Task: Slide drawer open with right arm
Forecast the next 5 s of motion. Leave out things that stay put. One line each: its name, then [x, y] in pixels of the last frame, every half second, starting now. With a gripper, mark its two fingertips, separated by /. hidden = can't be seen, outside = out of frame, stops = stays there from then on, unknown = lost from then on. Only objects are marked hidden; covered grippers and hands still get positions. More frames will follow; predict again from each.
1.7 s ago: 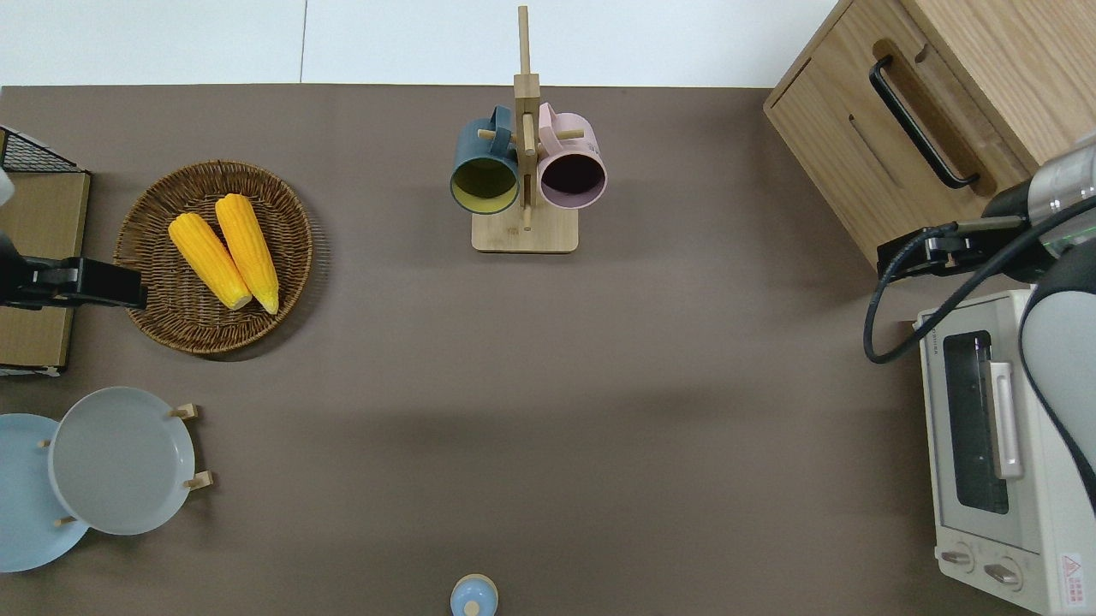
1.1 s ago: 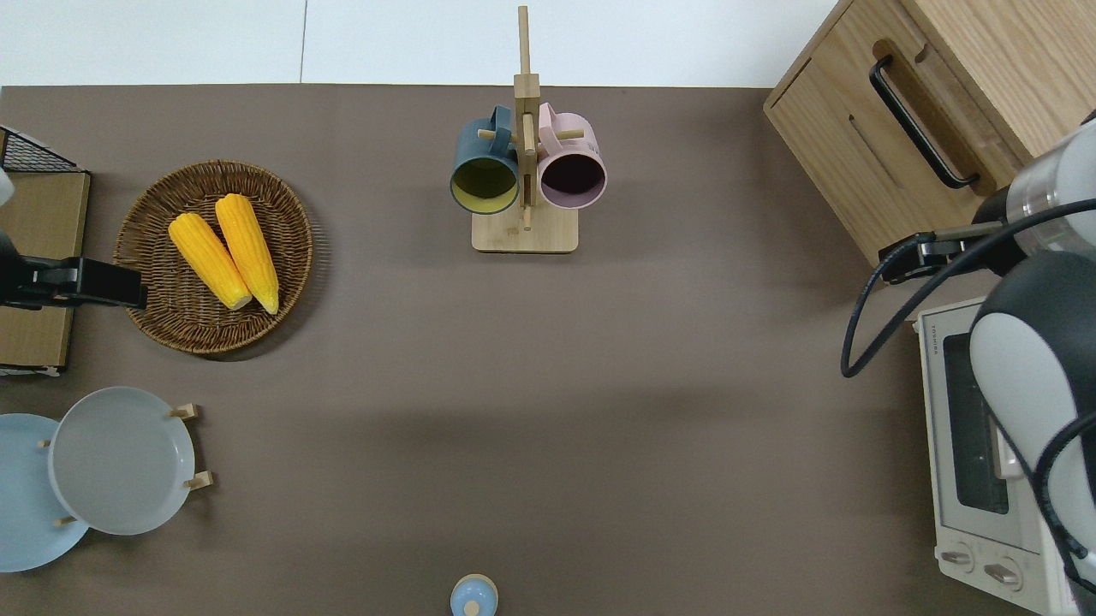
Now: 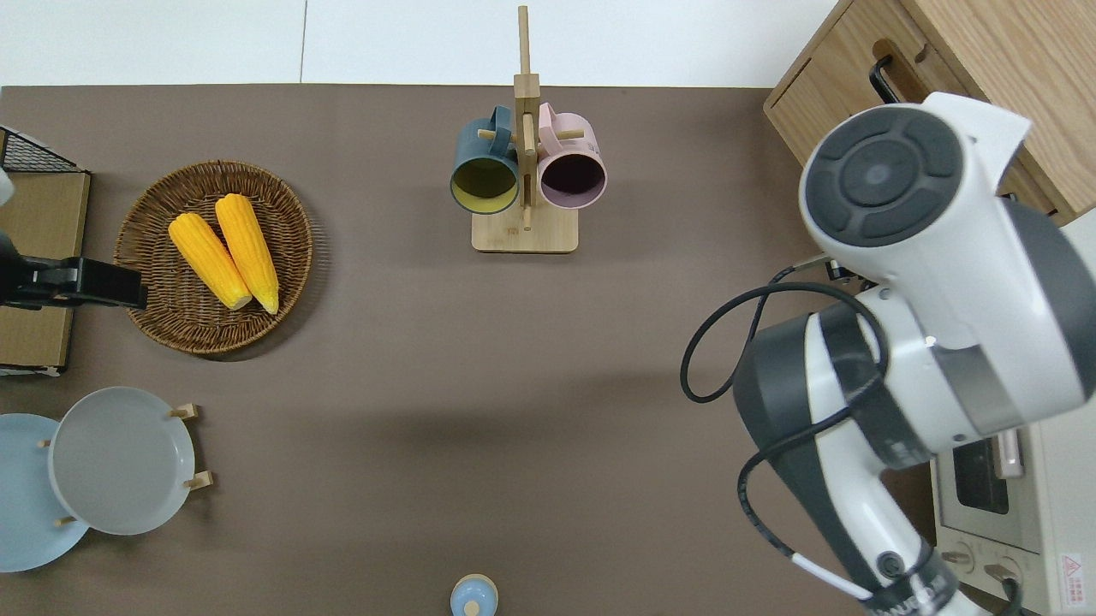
wooden drawer with black handle: [1033, 68] [1033, 68] [1033, 68] [1033, 68] [1033, 68] [1032, 69] [1031, 69] [1029, 70] [1000, 85] [963, 104] [927, 125]
small green carton: hidden hidden hidden hidden hidden hidden hidden hidden hidden [933, 149] [899, 168]
robot's right gripper: [980, 236]/[879, 265] [972, 207]/[884, 243] [959, 142]/[889, 189] [951, 100]/[895, 148] [941, 93]/[887, 133] [934, 93]/[881, 126] [943, 86]/[903, 111] [920, 95]/[910, 102] [905, 103]/[896, 110] [845, 137]/[837, 144] [809, 158]/[802, 164]

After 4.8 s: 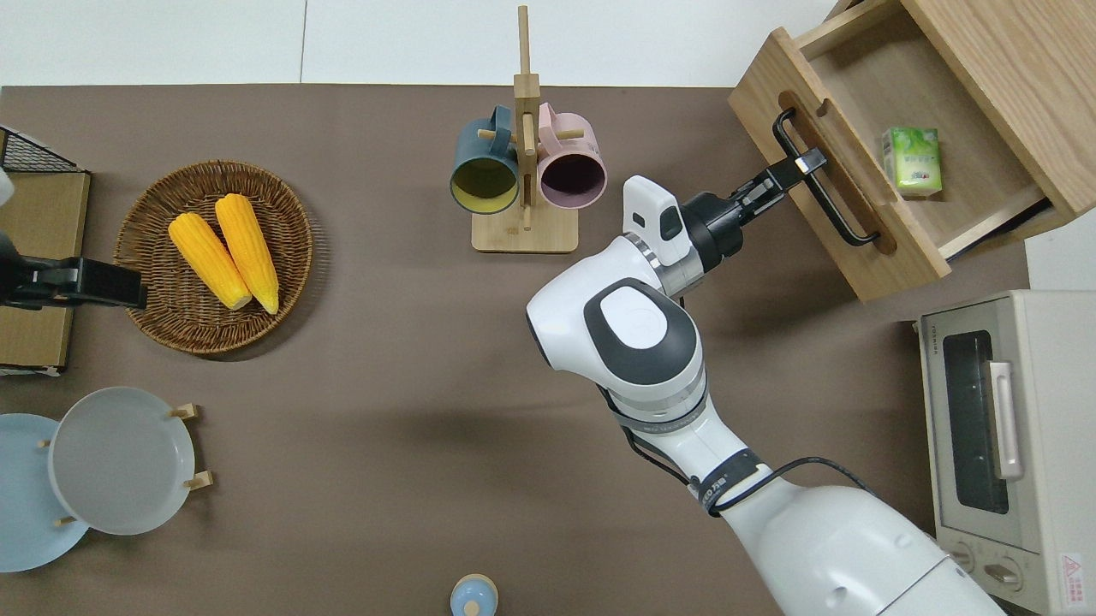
wooden drawer with black handle: [940, 118] [903, 137] [867, 158] [847, 170] stops
small green carton: [911, 161] [877, 181] [842, 201] [822, 213] [819, 216] [820, 217] [820, 217] [820, 217] [820, 217] hidden [820, 217]
robot's right gripper: [821, 151]/[814, 157] [783, 172]/[777, 178] [739, 196]/[734, 201] [718, 211]/[713, 217] [718, 211]/[713, 217] [721, 201]/[700, 224] [714, 207]/[686, 235] [714, 220]/[662, 246] [752, 243]/[670, 258] [850, 258]/[748, 255] [964, 246]/[864, 243]

